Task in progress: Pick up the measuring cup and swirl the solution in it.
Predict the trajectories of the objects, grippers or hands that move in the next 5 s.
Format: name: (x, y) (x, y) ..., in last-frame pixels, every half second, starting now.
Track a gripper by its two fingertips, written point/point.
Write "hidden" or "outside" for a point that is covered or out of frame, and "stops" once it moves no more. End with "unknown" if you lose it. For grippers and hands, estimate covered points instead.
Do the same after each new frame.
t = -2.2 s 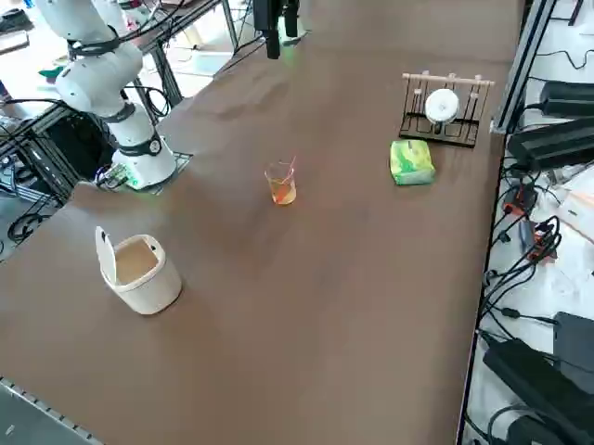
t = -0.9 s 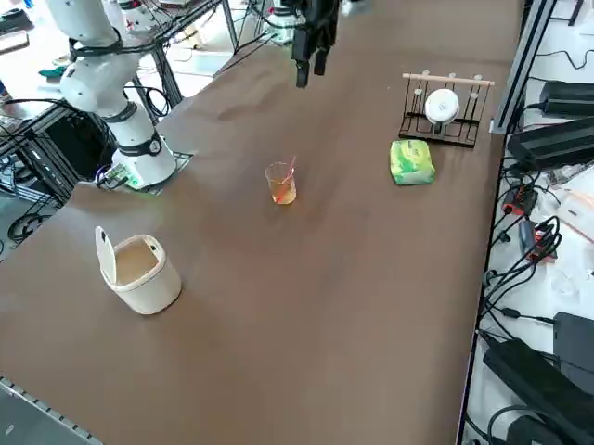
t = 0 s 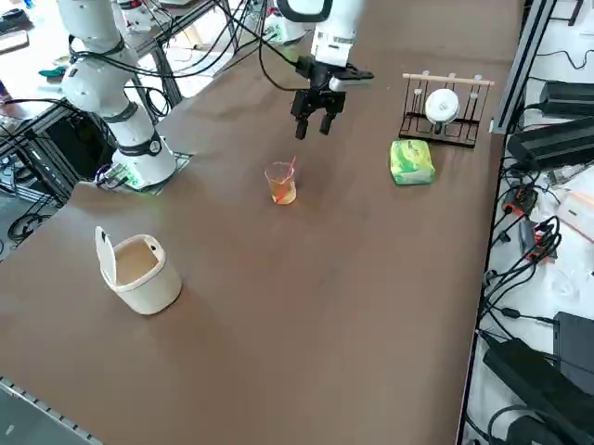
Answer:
gripper: (300, 138)/(325, 134) (292, 147)/(317, 146) (286, 155)/(308, 155) (283, 161)/(303, 162) (283, 163)/(301, 164) (284, 162)/(302, 163) (284, 161)/(302, 162) (285, 162)/(301, 162) (286, 162)/(300, 163) stops

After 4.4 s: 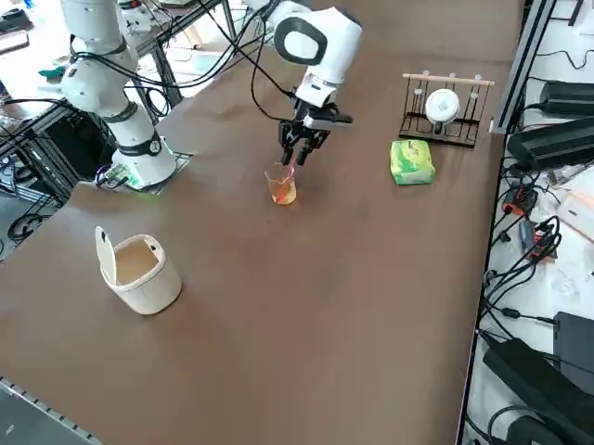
red plastic spoon: (286, 180) (286, 180) (286, 180) (285, 175) (282, 166) (281, 163) (283, 170) (286, 180) (284, 179) stops
gripper: (285, 164)/(298, 164) (287, 165)/(296, 165) (288, 165)/(296, 165) (293, 164)/(293, 164) (289, 153)/(290, 153) (286, 146)/(286, 146) (288, 152)/(289, 152) (291, 163)/(292, 162) (300, 162)/(300, 161) (295, 159)/(295, 159) (284, 164)/(284, 164)

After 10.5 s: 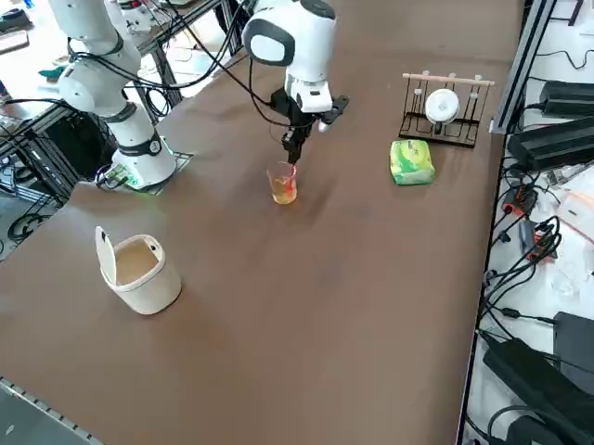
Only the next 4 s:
gripper: (294, 161)/(294, 160) (289, 159)/(289, 158) (284, 164)/(285, 164) (286, 164)/(286, 164) (285, 164)/(291, 157) (288, 147)/(299, 135) (302, 123)/(315, 112) (298, 110)/(313, 92) (285, 82)/(304, 63)

